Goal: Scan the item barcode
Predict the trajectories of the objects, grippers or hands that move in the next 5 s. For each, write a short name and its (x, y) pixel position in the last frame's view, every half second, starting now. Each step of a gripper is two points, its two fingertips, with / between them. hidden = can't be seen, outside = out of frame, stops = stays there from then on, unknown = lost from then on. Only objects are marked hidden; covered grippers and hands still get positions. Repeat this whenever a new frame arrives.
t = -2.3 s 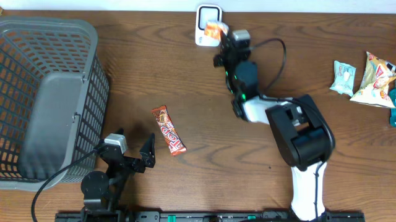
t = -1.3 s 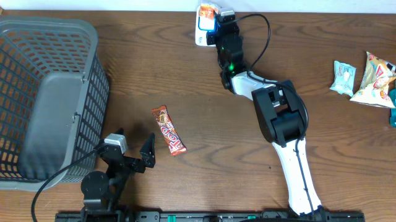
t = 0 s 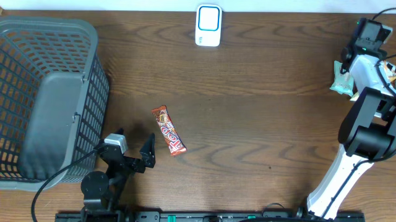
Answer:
red candy bar: (169, 130) (169, 130) (169, 130) (169, 130) (169, 130) (171, 130) (204, 119) (225, 104) (234, 102) (236, 113) (235, 115)
robot's right gripper: (375, 55)/(379, 57) (330, 31)/(361, 39) (212, 58)/(231, 55) (162, 133)/(179, 115) (157, 145)/(171, 127) (172, 133)/(172, 133) (202, 120)/(202, 120) (223, 102)/(223, 102) (231, 97)/(231, 97) (221, 104)/(236, 108) (225, 112)/(225, 112)

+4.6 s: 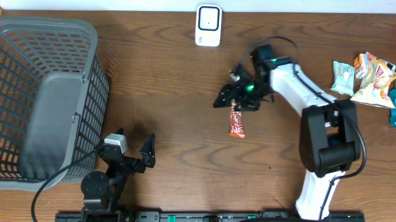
red candy bar: (236, 116) (235, 115) (234, 114) (234, 116) (234, 118) (234, 119) (234, 120) (232, 124) (229, 128) (227, 127) (227, 115)
robot's right gripper: (214, 105)/(233, 109) (229, 111)/(229, 111) (234, 117)/(234, 117) (239, 112)/(239, 112) (235, 125)/(235, 125) (235, 124)/(236, 124) (216, 109)/(241, 106) (226, 110)/(239, 108) (225, 121)/(225, 121) (218, 119)/(218, 119) (217, 112)/(217, 112)

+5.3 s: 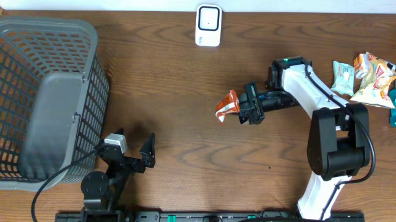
red candy bar: (227, 106) (229, 113) (229, 116) (233, 112) (238, 109) (235, 102) (231, 70) (231, 43) (224, 37) (217, 30) (282, 48)
robot's right gripper: (220, 110)/(220, 110) (223, 111)/(223, 111) (224, 114)/(224, 114) (226, 100)/(226, 100) (231, 96)/(231, 96) (230, 94)/(230, 94) (236, 61)/(236, 61) (246, 17)/(246, 17) (232, 7)/(232, 7) (223, 4)/(223, 4) (295, 30)/(295, 30)

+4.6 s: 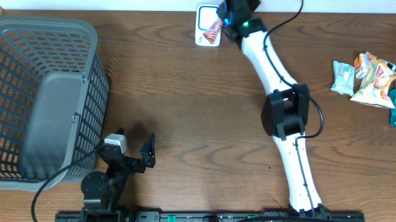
red candy bar: (215, 29) (299, 53) (330, 68) (338, 73) stops
robot's right gripper: (230, 9)/(230, 9) (314, 35)/(314, 35) (353, 63)/(361, 69) (389, 5)/outside outside outside outside outside (357, 139)/(395, 148) (319, 115)/(352, 119) (304, 117)/(337, 122)

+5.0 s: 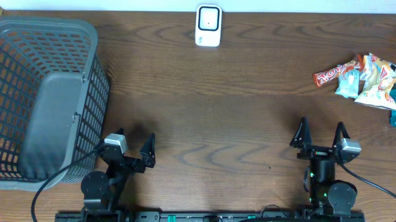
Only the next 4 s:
robot's left gripper: (122, 129)/(152, 134) (122, 129)/(152, 134) (122, 129)/(152, 134) (117, 127)/(148, 131) (110, 124)/(143, 128) (107, 125)/(140, 128) stops
robot's right gripper: (304, 117)/(337, 122) (296, 123)/(329, 128) stops

